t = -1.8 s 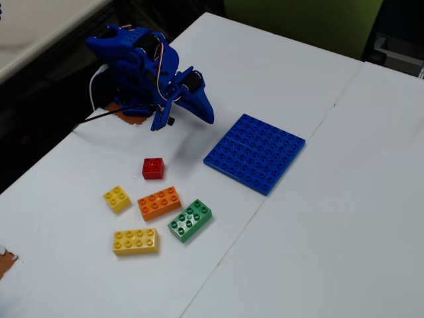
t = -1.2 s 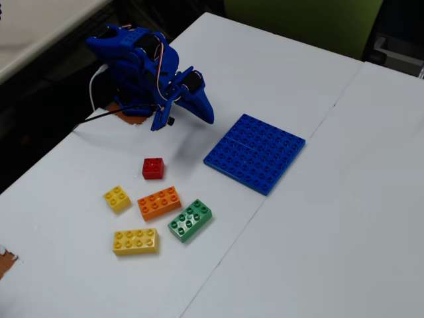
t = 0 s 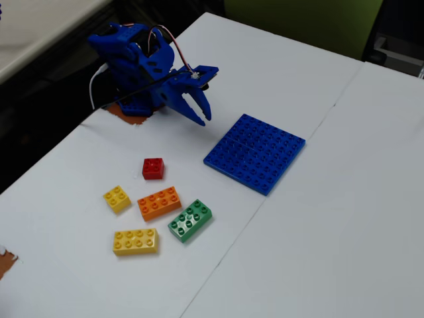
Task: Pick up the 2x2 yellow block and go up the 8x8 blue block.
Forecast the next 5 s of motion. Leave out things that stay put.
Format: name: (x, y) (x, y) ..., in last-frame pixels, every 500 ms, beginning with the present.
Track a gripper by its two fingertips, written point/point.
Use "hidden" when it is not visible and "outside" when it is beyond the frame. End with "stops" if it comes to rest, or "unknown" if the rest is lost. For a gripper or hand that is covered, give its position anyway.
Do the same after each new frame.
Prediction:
small yellow 2x2 block: (117, 199) (117, 199) (117, 199) (117, 199) (117, 199) (117, 199) (117, 200) (116, 193) (128, 156) (175, 95) (245, 39)
blue robot gripper: (204, 125)/(210, 120) (165, 131)/(175, 123) (134, 148)/(147, 137) (114, 175)/(129, 163) (105, 195)/(121, 183) (107, 202)/(123, 191) (108, 205)/(122, 193) (108, 199)/(120, 188) (117, 162)/(129, 151) (163, 102)/(175, 87) (235, 50)/(246, 28)

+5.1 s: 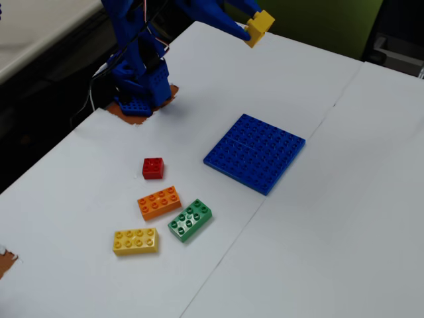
small yellow 2x2 block: (259, 28) (255, 77) (252, 109) (253, 117) (254, 117) stops
blue robot gripper: (249, 39)/(260, 16) (245, 86)/(257, 68) (243, 117)/(255, 101) (244, 125)/(255, 109) (246, 125)/(256, 109) (247, 125)/(257, 109) stops

